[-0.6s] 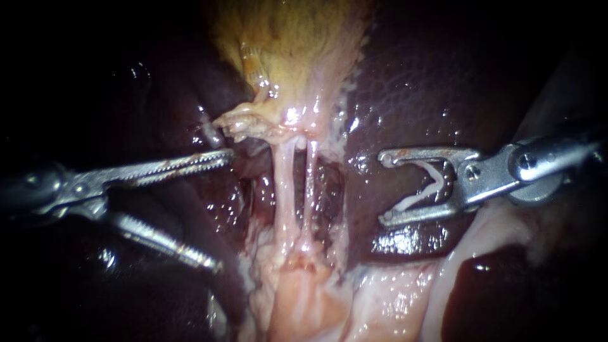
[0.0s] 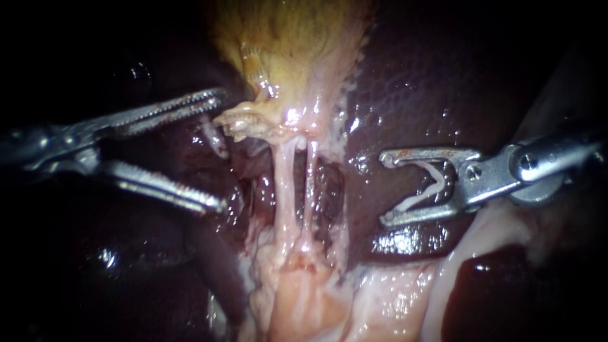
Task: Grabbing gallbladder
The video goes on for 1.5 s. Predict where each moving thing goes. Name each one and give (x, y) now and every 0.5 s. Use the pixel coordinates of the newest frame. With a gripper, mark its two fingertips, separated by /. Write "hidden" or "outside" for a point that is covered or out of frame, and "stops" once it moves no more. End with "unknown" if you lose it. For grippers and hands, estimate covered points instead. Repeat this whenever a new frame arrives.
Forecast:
left gripper: (221, 96)/(225, 207) (244, 83)/(252, 173) (267, 120)/(269, 128) (246, 96)/(249, 106)

